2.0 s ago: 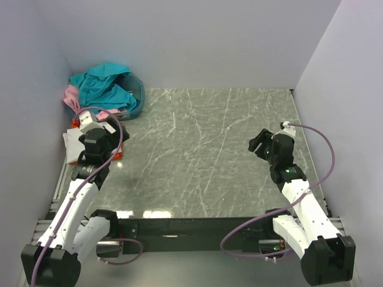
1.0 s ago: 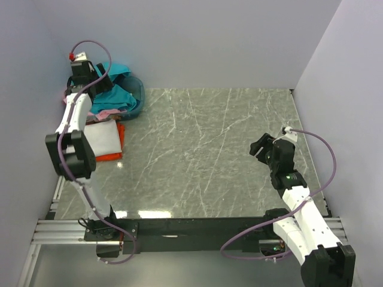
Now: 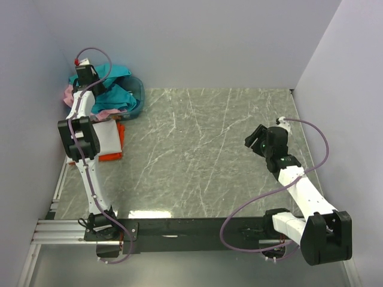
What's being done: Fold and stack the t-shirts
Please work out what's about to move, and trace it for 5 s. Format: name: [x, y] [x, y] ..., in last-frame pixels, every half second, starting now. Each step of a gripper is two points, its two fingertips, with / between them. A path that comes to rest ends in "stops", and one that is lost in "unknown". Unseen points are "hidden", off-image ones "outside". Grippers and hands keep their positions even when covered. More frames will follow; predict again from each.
teal t-shirt: [104, 88] [116, 89] [136, 81] [172, 119] [184, 150] [184, 151] [184, 151] [184, 151] [184, 151] [184, 146] [184, 108]
robot's left gripper: [102, 90]/[103, 89] [103, 68]/[103, 68] [124, 40]/[124, 40] [165, 78]/[175, 79] [144, 141]/[160, 138] [138, 167]/[151, 163] [142, 163]/[150, 160] [145, 162]/[145, 162] [143, 162]/[143, 162] [142, 140]/[142, 140] [110, 82]/[110, 82]
robot's right gripper: [247, 139]/[257, 145] [249, 136]/[259, 142] [251, 139]/[262, 145] [252, 145]/[263, 151] [243, 150]/[253, 155] [226, 157]/[237, 161] [223, 152]/[234, 156] [215, 134]/[226, 138] [212, 132]/[218, 135] [225, 120]/[225, 120] [264, 86]/[264, 86]

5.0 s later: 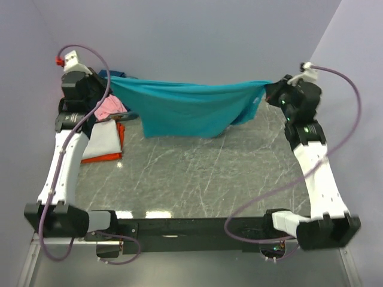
teal t-shirt: [184, 106] [188, 136] [203, 152] [203, 152] [203, 152] [203, 152] [203, 152] [203, 152] [203, 151] [209, 120] [223, 109]
robot's left gripper: [109, 80]/[109, 80] [120, 119]/[120, 119] [133, 155]/[133, 155] [134, 154]/[134, 154] [133, 153]/[133, 153] [132, 153]/[132, 153] [132, 153]/[132, 153] [132, 153]/[132, 153] [132, 150]/[132, 150] [129, 91]/[129, 91] [115, 72]/[115, 72]
robot's right gripper: [267, 85]/[267, 85] [262, 137]/[267, 139] [249, 157]/[256, 162] [232, 144]/[239, 147] [215, 141]/[221, 142] [218, 141]/[224, 142] [220, 144]/[226, 145] [224, 142]/[224, 142] [230, 130]/[230, 130] [260, 80]/[260, 80] [318, 67]/[318, 67]

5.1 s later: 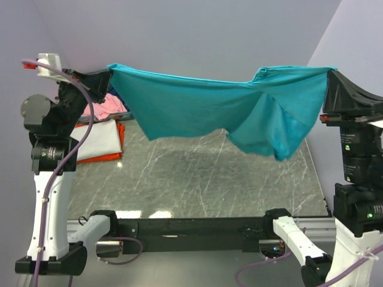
teal t-shirt: [226, 106] [219, 119] [219, 110] [212, 108] [214, 134] [217, 155] [215, 157] [215, 157] [215, 157] [215, 156] [218, 150]
robot's left gripper: [112, 69]/[112, 69] [136, 86]/[136, 86] [128, 81]/[128, 81] [97, 73]/[97, 73] [122, 70]/[122, 70] [158, 102]/[168, 96] [164, 119]/[176, 113] [165, 139]/[178, 133] [164, 143]/[176, 137] [161, 140]/[175, 135] [165, 133]/[178, 128]
robot's right gripper: [330, 64]/[330, 64] [276, 62]/[276, 62] [285, 65]/[285, 65] [323, 60]/[323, 60] [295, 42]/[295, 42] [266, 80]/[274, 82] [261, 113]/[273, 119] [244, 139]/[255, 144] [243, 147]/[255, 153] [244, 151]/[256, 157] [246, 145]/[257, 152]

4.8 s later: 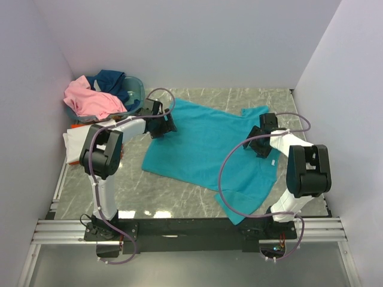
teal t-shirt: [217, 153] [219, 143] [220, 137] stops
robot's left gripper: [163, 136]/[177, 131] [168, 125]/[181, 120] [170, 118]/[183, 114] [162, 114]/[176, 110] [145, 144]/[154, 141] [144, 146]/[150, 144] [146, 147]/[150, 146] [149, 147]/[149, 147] [148, 148]/[148, 148] stops
robot's right gripper: [245, 148]/[257, 155] [246, 137]/[256, 144] [246, 132]/[257, 139] [245, 127]/[255, 134] [243, 134]/[253, 140] [243, 142]/[253, 148] [242, 142]/[252, 148] [235, 147]/[246, 152] [231, 188]/[240, 191] [232, 199]/[239, 202] [234, 200]/[234, 200]

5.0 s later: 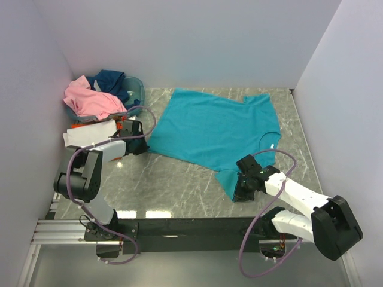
teal t-shirt: [220, 136] [218, 141] [215, 143] [215, 139] [214, 134] stops
robot's left gripper: [148, 150]/[148, 150] [144, 157]/[144, 157] [140, 157]/[140, 157] [147, 140]/[147, 140] [152, 128]/[152, 128] [155, 123]/[155, 123] [152, 117]/[159, 115] [148, 120]/[160, 115] [154, 134]/[165, 128] stops
robot's right gripper: [234, 200]/[234, 200] [241, 207]/[241, 207] [243, 198]/[243, 198] [249, 171]/[249, 171] [255, 149]/[255, 149] [255, 145]/[255, 145] [250, 135]/[253, 136] [246, 138]/[258, 142] [252, 161]/[263, 167] [251, 165]/[262, 172] [254, 165]/[265, 172]

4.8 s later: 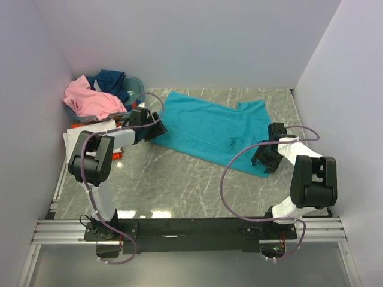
teal t-shirt: [215, 132] [216, 132] [217, 132] [215, 135] [212, 148] [210, 158] [209, 162] [207, 164] [207, 172] stops
robot's left gripper: [156, 136]/[166, 130] [158, 134]/[169, 129] [166, 125]/[177, 120] [165, 136]/[175, 130] [161, 155]/[171, 149] [155, 172]/[167, 165] [159, 160]/[171, 154] [157, 167]/[169, 160] [153, 175]/[165, 168] [152, 152]/[166, 145] [149, 146]/[164, 139]
robot's right gripper: [254, 165]/[265, 172] [255, 158]/[266, 164] [236, 149]/[247, 153] [234, 156]/[244, 160] [235, 170]/[245, 175] [238, 183]/[249, 188] [234, 165]/[244, 169] [233, 172]/[243, 176] [235, 181]/[244, 186] [240, 141]/[251, 146] [247, 125]/[255, 128]

